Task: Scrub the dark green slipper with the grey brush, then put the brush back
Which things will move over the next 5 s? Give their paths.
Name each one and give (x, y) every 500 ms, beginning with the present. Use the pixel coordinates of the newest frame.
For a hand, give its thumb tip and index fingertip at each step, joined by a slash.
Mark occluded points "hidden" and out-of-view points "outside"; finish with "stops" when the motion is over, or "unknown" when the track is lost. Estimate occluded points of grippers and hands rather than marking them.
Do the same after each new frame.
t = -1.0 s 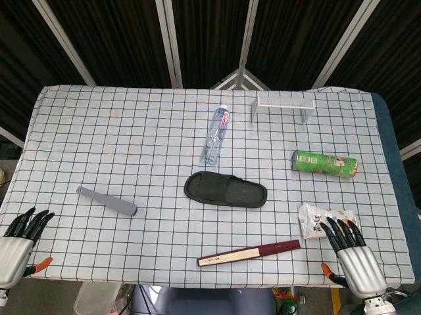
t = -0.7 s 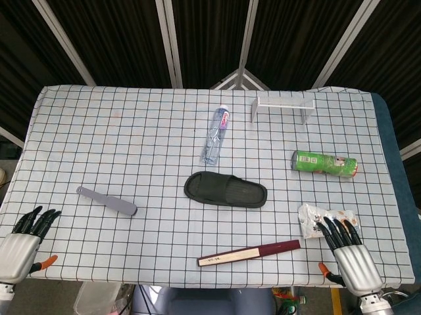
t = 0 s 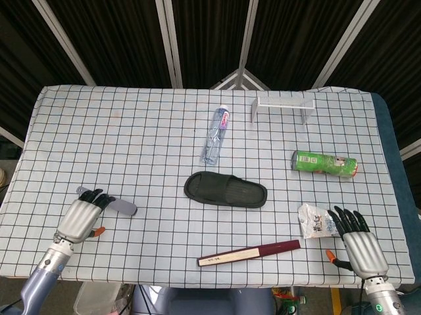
grey brush: (107, 201) (107, 201) (107, 201) (107, 203) (106, 199) (116, 184) (146, 168) (166, 162) (183, 168) (195, 175) (194, 178)
left robot hand: (104, 228)/(114, 198) (114, 219)/(124, 194) (117, 215)/(125, 196) (121, 213)/(126, 199) (121, 208)/(124, 195) (130, 194)/(134, 180) (160, 177)/(164, 164) (179, 171)/(183, 158) (197, 177)/(201, 165) (209, 184)/(212, 171) (208, 187)/(212, 173)
right robot hand: (327, 251)/(328, 211) (331, 248)/(334, 208) (332, 247)/(334, 207) (332, 246)/(335, 207) (331, 247)/(333, 207) (307, 243)/(302, 207) (258, 232)/(248, 203) (244, 230)/(231, 204) (240, 234)/(226, 209) (237, 238)/(222, 214) (235, 239)/(219, 217)

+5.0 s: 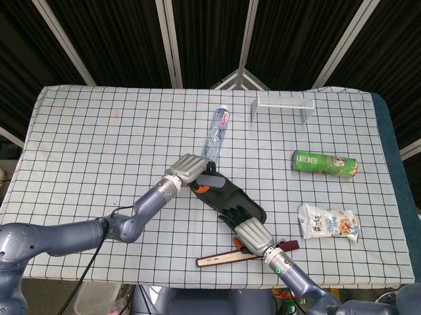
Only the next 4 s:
grey brush: (195, 178) (182, 181) (202, 183) (193, 185) (176, 180) (143, 182) (87, 203) (89, 202) (101, 199)
left robot hand: (209, 187)/(212, 173) (195, 190)/(199, 177) (215, 192)/(220, 179) (205, 196)/(210, 182) (190, 190)/(195, 177) (158, 192)/(164, 178) (103, 215)/(109, 200) (105, 212)/(109, 199) (116, 213)/(126, 176)
right robot hand: (235, 239)/(219, 217) (235, 239)/(218, 217) (234, 238)/(218, 218) (235, 241)/(219, 218) (239, 238)/(222, 215) (263, 232)/(246, 204) (322, 225)/(324, 190) (329, 236)/(329, 201) (332, 238)/(332, 202)

